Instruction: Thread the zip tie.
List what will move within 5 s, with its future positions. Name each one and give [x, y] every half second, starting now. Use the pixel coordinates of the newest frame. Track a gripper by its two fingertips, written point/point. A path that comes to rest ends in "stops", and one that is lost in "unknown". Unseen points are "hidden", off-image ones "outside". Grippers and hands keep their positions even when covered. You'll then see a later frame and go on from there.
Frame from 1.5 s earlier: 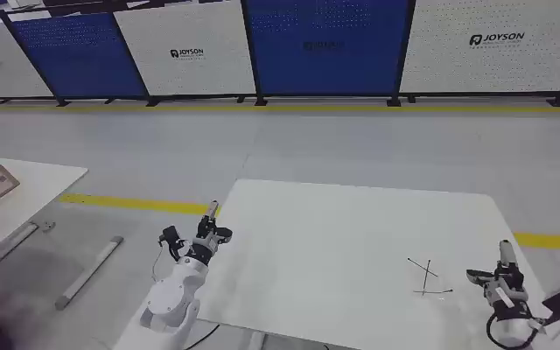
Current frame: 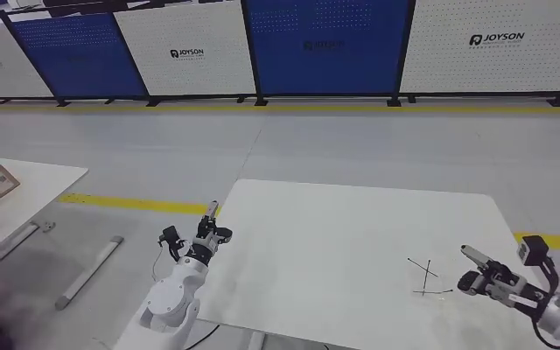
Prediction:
robot's right gripper: [463, 247]/[459, 280] [475, 249]/[464, 278] [447, 256]/[455, 286] [441, 263]/[461, 288] [433, 276]/[471, 302] [441, 278]/[481, 306] [441, 281]/[481, 308] [431, 274]/[474, 301] [428, 274]/[471, 300] [425, 272]/[467, 299] [433, 275]/[470, 300]

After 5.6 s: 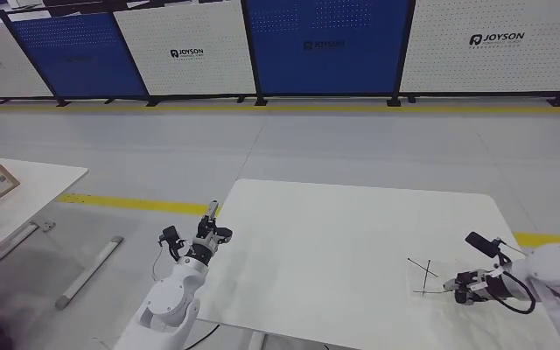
black zip tie: [433, 291] [433, 291] [432, 290] [436, 280] [435, 271] [431, 262] [417, 249] [404, 236] [401, 234] [367, 234] [365, 230]
robot's right gripper: [442, 286]/[456, 296] [446, 290]/[452, 294] [449, 290]/[450, 290] [452, 279]/[453, 279] [454, 273]/[455, 273] [450, 264]/[450, 264] [442, 255]/[442, 255] [422, 239]/[422, 239] [419, 236]/[419, 236] [385, 232]/[386, 232] [382, 230]/[382, 230]

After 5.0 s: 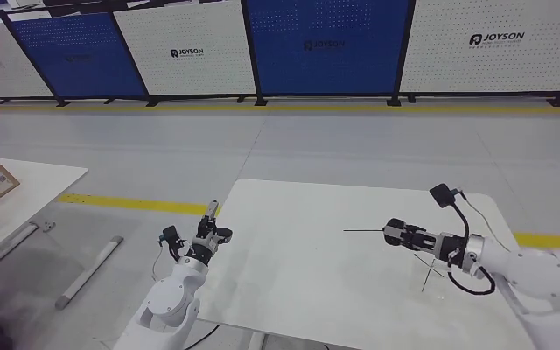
black zip tie: [365, 230] [354, 235] [352, 237] [351, 235] [349, 232] [345, 235] [333, 240] [333, 239] [332, 234] [332, 230] [332, 227]
robot's right gripper: [382, 230]/[382, 230] [372, 232]/[372, 232] [365, 234]/[366, 234] [367, 232]/[367, 232] [363, 229]/[363, 229] [358, 232]/[359, 232] [346, 237]/[347, 237] [344, 236]/[344, 236] [349, 227]/[349, 227] [348, 229]/[348, 228] [341, 228]/[341, 227]

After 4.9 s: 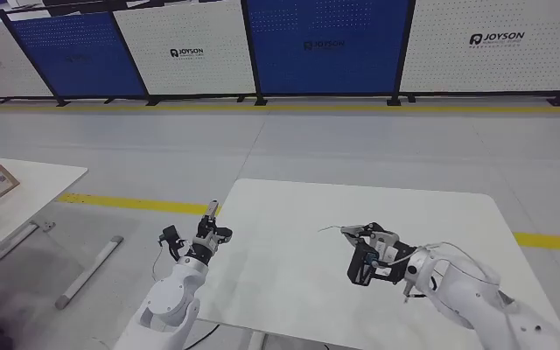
black zip tie: [332, 227] [336, 228] [338, 230] [336, 233] [336, 234] [327, 243] [321, 250] [321, 250] [320, 250] stops
robot's left gripper: [225, 228]/[214, 199] [225, 228]/[214, 199] [225, 228]/[214, 199] [235, 230]/[221, 198] [264, 252]/[253, 212] [282, 266]/[267, 221] [282, 261]/[266, 216] [287, 269]/[284, 227] [301, 277]/[298, 233] [303, 269]/[297, 224] [300, 257]/[293, 215]
robot's right gripper: [341, 228]/[342, 227] [342, 226]/[342, 225] [352, 235]/[353, 234] [352, 235]/[353, 234] [352, 235]/[353, 234] [338, 246]/[338, 245] [336, 250]/[336, 249] [336, 250]/[336, 249] [336, 250]/[336, 249] [335, 250]/[335, 249] [321, 247]/[321, 246]

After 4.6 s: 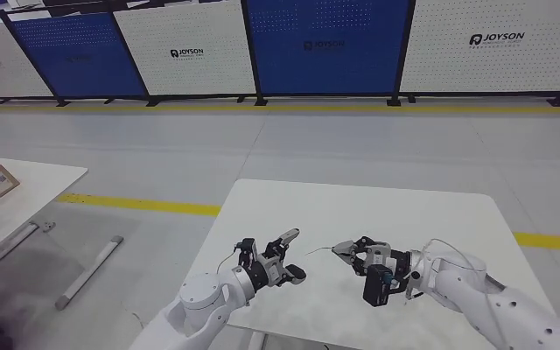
black zip tie: [318, 249] [316, 249] [313, 249] [310, 248] [310, 248] [310, 248] [310, 248] [308, 247] [306, 246] [306, 245] [302, 243]
robot's left gripper: [302, 270]/[297, 226] [301, 258]/[293, 215] [306, 262]/[296, 216] [316, 270]/[301, 221] [314, 264]/[295, 216] [316, 262]/[294, 214] [315, 254]/[304, 227] [313, 243]/[310, 237] [314, 242]/[313, 241] [306, 239]/[306, 239] [304, 238]/[304, 238]
robot's right gripper: [331, 248]/[331, 247] [321, 247]/[321, 246] [321, 247]/[321, 246] [321, 247]/[321, 246] [321, 247]/[321, 246] [321, 247]/[321, 246] [321, 247]/[321, 246] [321, 247]/[321, 246] [320, 248]/[320, 247] [337, 262]/[347, 217] [344, 268]/[363, 211]

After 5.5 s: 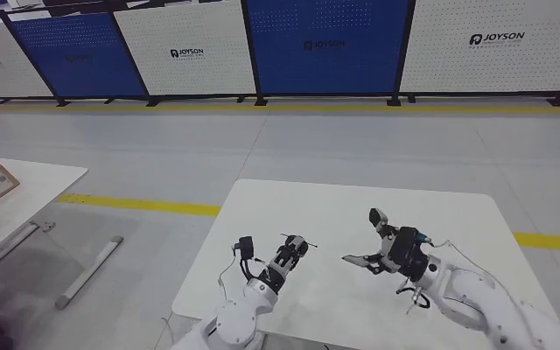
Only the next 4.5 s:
robot's right gripper: [343, 259]/[370, 210] [342, 255]/[369, 214] [341, 239]/[361, 226] [349, 234]/[359, 237] [356, 235]/[357, 247] [344, 248]/[347, 266] [344, 248]/[347, 266] [342, 250]/[346, 268] [324, 249]/[332, 267] [323, 249]/[330, 267]

